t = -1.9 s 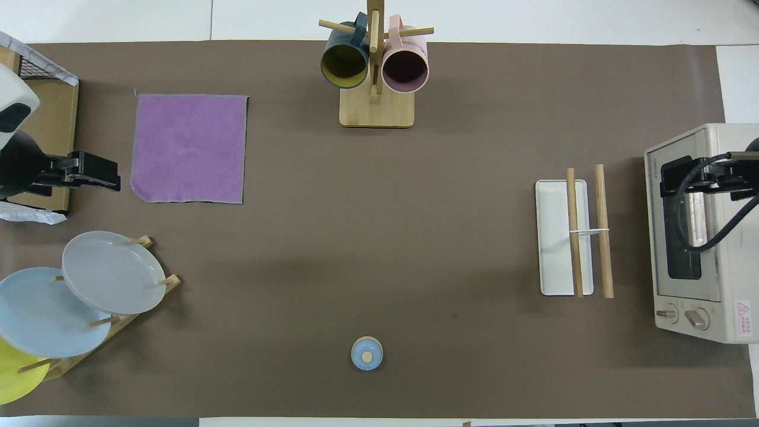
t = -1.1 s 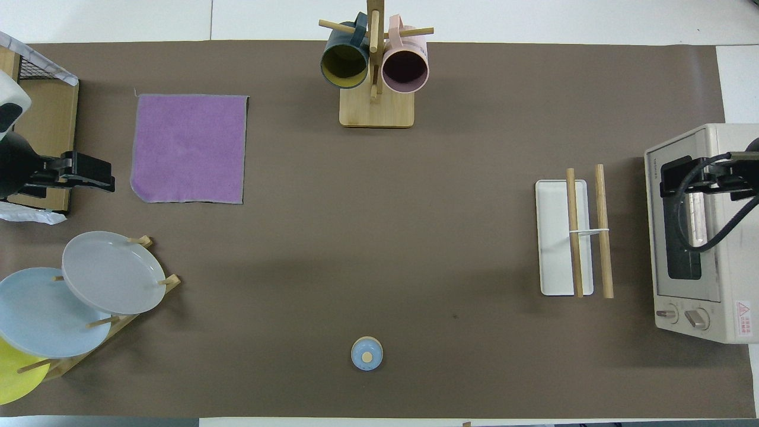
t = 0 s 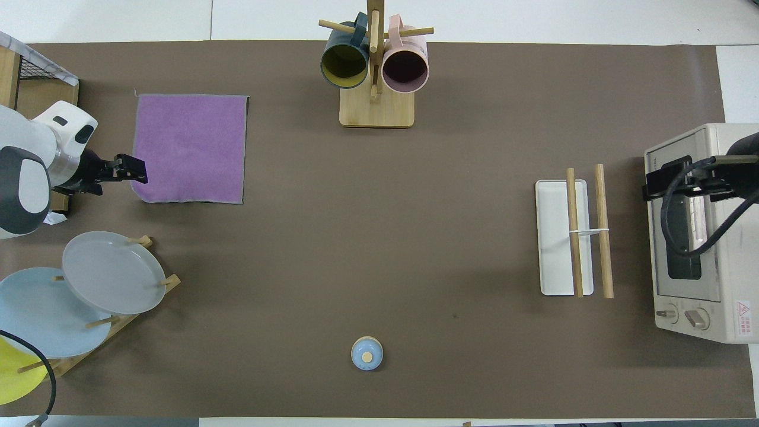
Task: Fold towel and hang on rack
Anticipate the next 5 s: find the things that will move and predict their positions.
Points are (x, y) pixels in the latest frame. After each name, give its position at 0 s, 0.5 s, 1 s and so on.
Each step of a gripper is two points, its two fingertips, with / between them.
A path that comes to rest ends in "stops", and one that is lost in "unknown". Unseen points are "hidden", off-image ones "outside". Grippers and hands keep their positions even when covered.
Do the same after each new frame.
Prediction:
purple and gray towel: (190, 148) (190, 148) (190, 148) (190, 148) (190, 148) (189, 147) (207, 145) (216, 150) (225, 156) stops
robot's left gripper: (143, 177)/(100, 189) (148, 191)/(115, 200) (148, 189)/(121, 198) (137, 194)/(136, 195) (136, 193)/(135, 193) (134, 179)/(133, 179) (197, 178)/(196, 178) (242, 212)/(228, 207) (225, 203)/(183, 194) (224, 186)/(187, 187) (229, 183)/(196, 187)
robot's right gripper: (712, 193)/(648, 192) (618, 189)/(560, 192) (553, 170)/(494, 171) (458, 171)/(399, 171) (413, 167)/(354, 159) (364, 174)/(307, 161) (364, 176)/(307, 163) (362, 171)/(306, 158) (350, 180)/(297, 169) (346, 171)/(292, 160) (344, 167)/(295, 161)

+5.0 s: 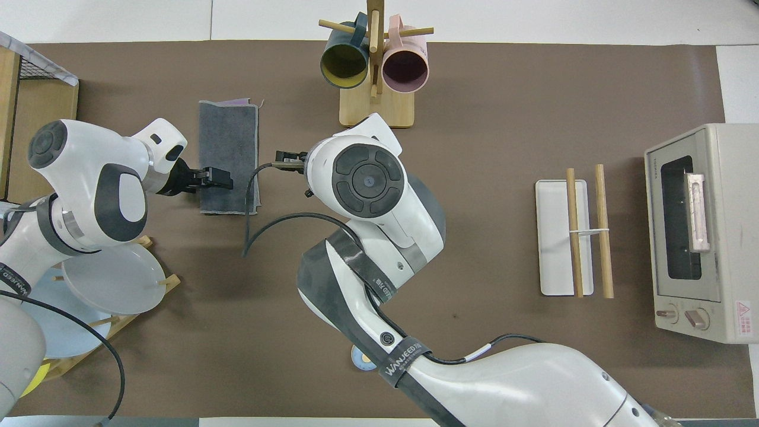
purple and gray towel: (229, 158) (229, 158) (228, 157) (228, 157) (227, 151) (230, 145) (236, 153) (238, 146) (236, 141) (234, 137) (231, 132)
robot's left gripper: (229, 183)/(196, 187) (229, 181)/(199, 184) (226, 181)/(207, 183) (220, 180)/(219, 180) (217, 171)/(215, 171) (223, 156)/(222, 157) (229, 149)/(228, 151) (225, 133)/(225, 136) (222, 118)/(223, 120) (221, 106)/(221, 109) (222, 106)/(223, 108)
robot's right gripper: (344, 166)/(295, 160) (342, 161)/(293, 154) (337, 157)/(287, 150) (336, 157)/(285, 150) (336, 157)/(285, 150) (330, 159)/(279, 150) (318, 163)/(269, 147) (292, 158)/(259, 119) (292, 159)/(269, 116) (273, 160)/(250, 115) (273, 142)/(257, 92)

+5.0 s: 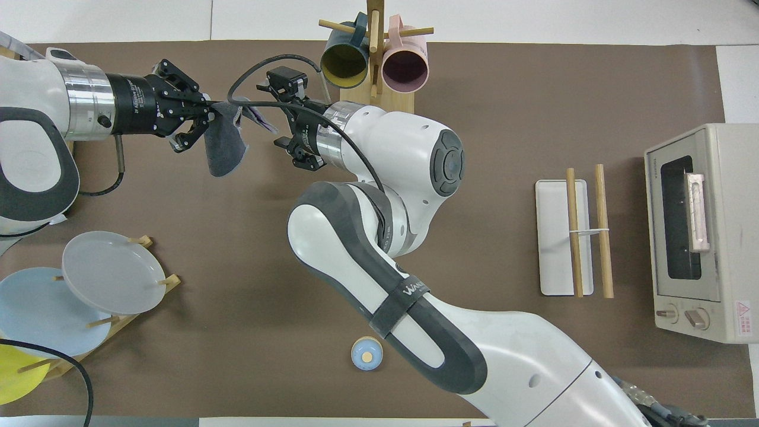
purple and gray towel: (231, 133) (231, 126) (233, 128) (235, 127) (241, 132) (333, 144) (446, 165) (540, 206) (588, 230) (602, 234) (597, 234)
robot's left gripper: (222, 106)/(223, 108) (221, 102)/(222, 104) (222, 102)/(223, 105) (225, 103)/(226, 106) (233, 108)/(234, 111) (231, 95)/(238, 119) (222, 84)/(234, 139) (195, 109)/(187, 159) (178, 140)/(139, 170) (148, 164)/(94, 175) (136, 181)/(77, 188)
robot's right gripper: (277, 139)/(260, 89) (250, 155)/(235, 111) (254, 127)/(245, 98) (249, 113)/(245, 99) (258, 115)/(258, 114) (322, 122)/(321, 121) (464, 140)/(463, 139) (552, 194)/(551, 194) (633, 217)/(632, 217) (649, 224)/(647, 224) (660, 222)/(646, 224)

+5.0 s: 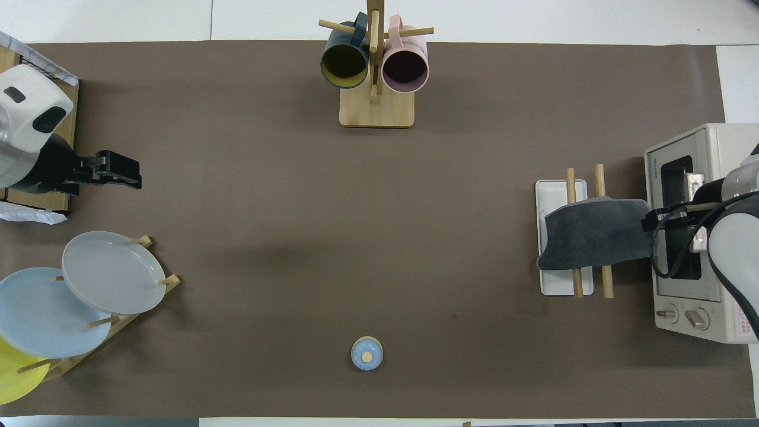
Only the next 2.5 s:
purple and gray towel: (596, 234) (578, 234) stops
robot's right gripper: (661, 222)/(646, 224) (696, 199)/(644, 208) (691, 190)/(636, 200) (684, 185)/(624, 195) (705, 182)/(638, 192) (722, 192)/(653, 200)

